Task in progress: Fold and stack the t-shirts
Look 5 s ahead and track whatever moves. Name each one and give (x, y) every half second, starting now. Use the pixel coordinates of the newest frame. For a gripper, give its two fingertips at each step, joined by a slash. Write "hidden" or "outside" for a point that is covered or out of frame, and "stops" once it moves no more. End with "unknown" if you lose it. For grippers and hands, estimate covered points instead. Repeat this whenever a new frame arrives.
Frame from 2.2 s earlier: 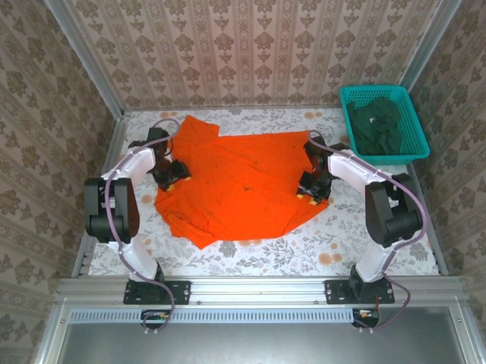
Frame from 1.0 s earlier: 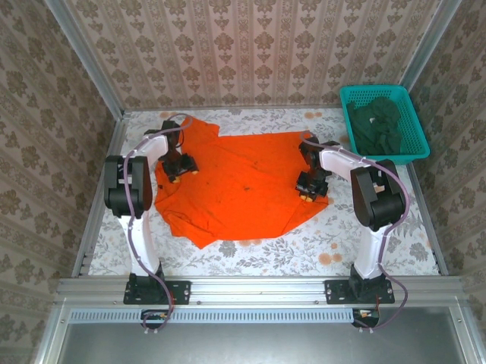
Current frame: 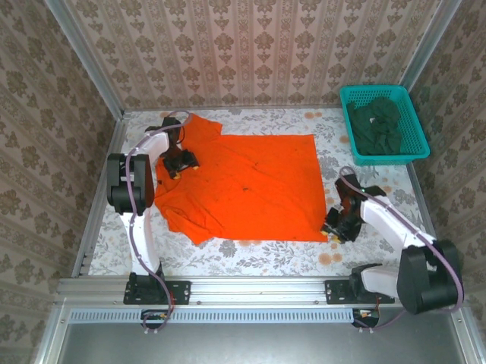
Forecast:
orange t-shirt: (238, 187) (238, 187) (238, 185) (247, 162) stops
robot's left gripper: (181, 176)/(194, 170) (182, 173)/(196, 167) (183, 170)/(197, 164) (190, 148)/(203, 142) (179, 146)/(194, 136) (168, 196)/(176, 184) (170, 183)/(177, 175) (171, 183)/(178, 177) (175, 184)/(180, 180) (179, 183)/(179, 183) (183, 188)/(183, 188)
robot's right gripper: (325, 233)/(332, 238) (316, 191)/(325, 197) (287, 160)/(296, 165) (293, 134)/(302, 139) (289, 122)/(302, 128) (305, 113)/(322, 118) (321, 182)/(337, 187) (308, 197)/(320, 205) (306, 204)/(317, 211) (307, 209)/(317, 216) (307, 202)/(316, 209)

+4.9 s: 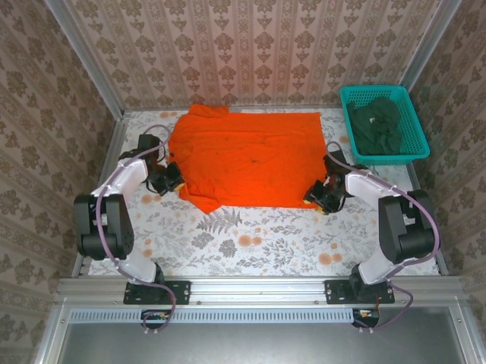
robot's left gripper: (182, 185)/(182, 185) (184, 219)/(184, 219) (170, 234)/(183, 224) (163, 198)/(168, 193) (175, 187)/(177, 184) (162, 187)/(166, 184) (156, 176)/(166, 170) (169, 216)/(180, 209) (178, 241)/(188, 234) (179, 229)/(190, 224) (177, 231)/(188, 226)
robot's right gripper: (306, 202)/(316, 209) (307, 198)/(316, 205) (305, 193)/(315, 200) (310, 191)/(319, 198) (309, 194)/(316, 199) (311, 192)/(318, 197) (310, 187)/(321, 195) (318, 195)/(328, 202) (331, 202)/(339, 210) (328, 207)/(334, 213) (328, 204)/(333, 210)

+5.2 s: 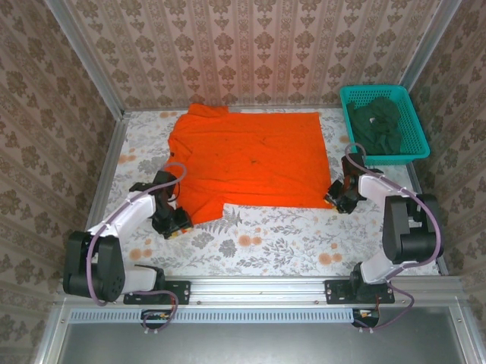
robot's left gripper: (177, 234)/(188, 229) (179, 236)/(189, 231) (178, 236)/(185, 231) (180, 233)/(185, 229) (182, 233)/(183, 233) (182, 233)/(182, 233) (181, 234)/(181, 234) (179, 239)/(179, 239) (177, 246)/(177, 246) (182, 219)/(182, 219) (190, 161)/(190, 161)
robot's right gripper: (327, 202)/(333, 207) (327, 203)/(331, 207) (326, 201)/(333, 207) (325, 203)/(332, 209) (324, 206)/(330, 212) (325, 207)/(331, 212) (329, 207)/(330, 208) (330, 207)/(331, 208) (331, 217)/(331, 218) (330, 202)/(330, 203) (325, 172)/(326, 172)

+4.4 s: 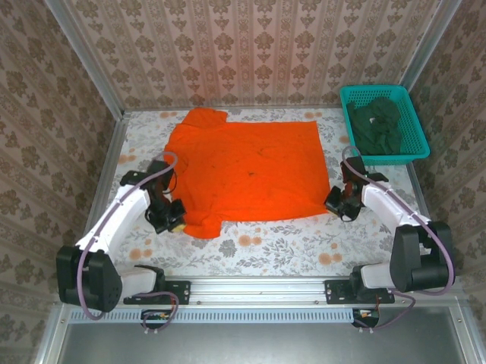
orange t-shirt: (240, 171) (242, 161) (242, 157) (242, 155) (242, 155) (243, 156) (245, 158) (245, 160) (243, 169) (243, 182) (244, 187)
robot's left gripper: (181, 228)/(181, 228) (189, 170)/(189, 170) (192, 150)/(192, 150) (174, 142)/(186, 134) (192, 185)/(200, 181) (164, 190)/(172, 187) (157, 190)/(168, 186) (191, 178)/(198, 176) (180, 201)/(187, 198) (171, 227)/(178, 224) (165, 221)/(173, 216)
robot's right gripper: (330, 211)/(331, 211) (326, 175)/(327, 175) (327, 175)/(328, 175) (325, 167)/(334, 172) (308, 190)/(314, 193) (315, 191)/(321, 195) (316, 190)/(326, 198) (323, 184)/(328, 187) (324, 194)/(329, 197) (322, 218)/(329, 221) (321, 214)/(334, 219)

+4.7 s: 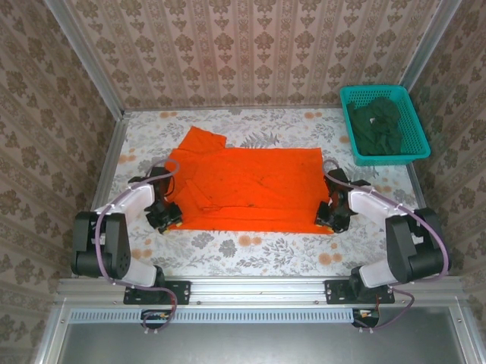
orange t-shirt: (244, 187) (244, 188) (244, 188) (244, 188) (244, 188) (244, 188) (244, 189) (243, 189) (241, 189) (241, 190) (237, 195)
robot's left gripper: (169, 230)/(176, 226) (169, 207)/(174, 204) (177, 219)/(179, 217) (177, 219)/(180, 217) (177, 220)/(180, 217) (177, 220)/(179, 218) (177, 220)/(179, 218) (176, 220)/(179, 218) (169, 221)/(173, 218) (177, 200)/(183, 197) (184, 219)/(189, 218)
robot's right gripper: (319, 225)/(327, 228) (305, 192)/(316, 195) (206, 204)/(217, 199) (201, 214)/(211, 208) (199, 211)/(208, 205) (206, 210)/(207, 210) (214, 196)/(214, 195) (226, 190)/(227, 189) (235, 183)/(242, 181) (278, 211)/(287, 213) (284, 225)/(291, 227)

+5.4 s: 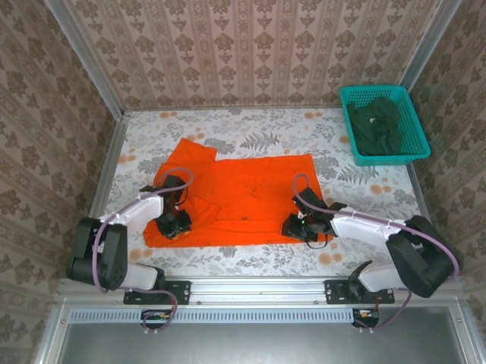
orange t-shirt: (233, 199) (242, 210) stops
robot's left gripper: (179, 235)/(185, 232) (176, 233)/(184, 229) (179, 154)/(192, 148) (186, 131)/(196, 127) (186, 141)/(195, 138) (189, 145)/(197, 142) (191, 148)/(197, 147) (189, 148)/(198, 146) (185, 149)/(194, 146) (191, 147)/(193, 147) (195, 145)/(195, 145)
robot's right gripper: (285, 234)/(292, 236) (290, 247)/(301, 250) (295, 195)/(311, 201) (310, 166)/(327, 173) (309, 167)/(326, 174) (311, 167)/(327, 174) (315, 165)/(331, 173) (314, 166)/(329, 173) (314, 161)/(329, 168) (313, 160)/(328, 168) (317, 163)/(328, 169)

